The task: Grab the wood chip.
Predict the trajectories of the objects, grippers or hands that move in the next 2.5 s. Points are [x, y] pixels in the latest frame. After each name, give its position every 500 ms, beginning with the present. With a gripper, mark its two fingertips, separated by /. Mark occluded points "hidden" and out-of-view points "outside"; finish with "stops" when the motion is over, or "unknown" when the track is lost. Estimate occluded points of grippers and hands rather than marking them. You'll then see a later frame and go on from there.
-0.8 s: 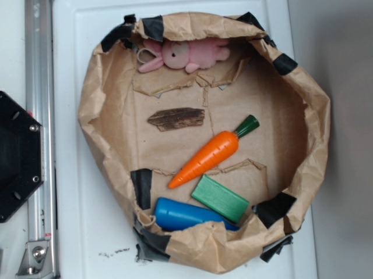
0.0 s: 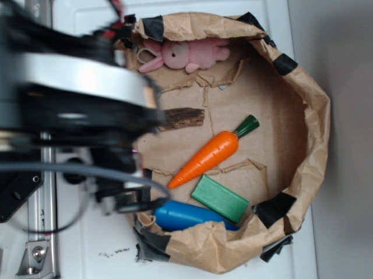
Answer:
orange toy carrot: [213, 152] [215, 151] [216, 151] [220, 151] [224, 149] [214, 140]
green block: [220, 198] [222, 200] [223, 201] [226, 203] stops
brown wood chip: [177, 119] hidden hidden hidden [183, 110] hidden
black robot gripper: [119, 99]/[119, 142] [144, 100]/[143, 138] [170, 101]/[166, 134] [186, 101]/[180, 131] [192, 97]/[185, 125] [189, 88]/[180, 114]

